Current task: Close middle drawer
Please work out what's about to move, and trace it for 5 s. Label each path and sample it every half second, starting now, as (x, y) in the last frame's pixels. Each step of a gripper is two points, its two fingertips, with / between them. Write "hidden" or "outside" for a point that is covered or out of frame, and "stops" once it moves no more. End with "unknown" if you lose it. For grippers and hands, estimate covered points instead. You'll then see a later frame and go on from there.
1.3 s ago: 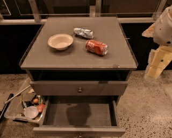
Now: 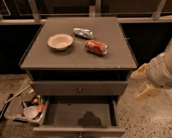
robot gripper with yellow fingers: (131, 76)/(135, 98) (131, 86)/(132, 97) (127, 96)/(127, 103) (114, 113)/(114, 118) (106, 123)/(107, 127) (109, 119)/(109, 123) (109, 118)/(109, 121) (107, 123)/(106, 126) (105, 128)/(105, 131) (103, 132)/(103, 135) (100, 133)/(100, 136)

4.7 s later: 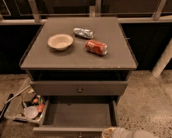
gray wooden drawer with metal knob: (80, 116) (80, 116) (80, 116) (80, 116) (80, 116) (80, 115) (80, 112) (80, 107) (81, 106) (80, 103) (81, 100)
robot gripper with yellow fingers: (102, 132)/(102, 136) (99, 133)/(99, 137) (97, 134)/(97, 137) (96, 134)/(96, 137) (95, 134)/(95, 137) (95, 133)/(96, 137) (97, 128)/(99, 137) (96, 121)/(97, 133) (91, 118)/(90, 121) (91, 115)/(91, 117) (92, 113)/(92, 115)

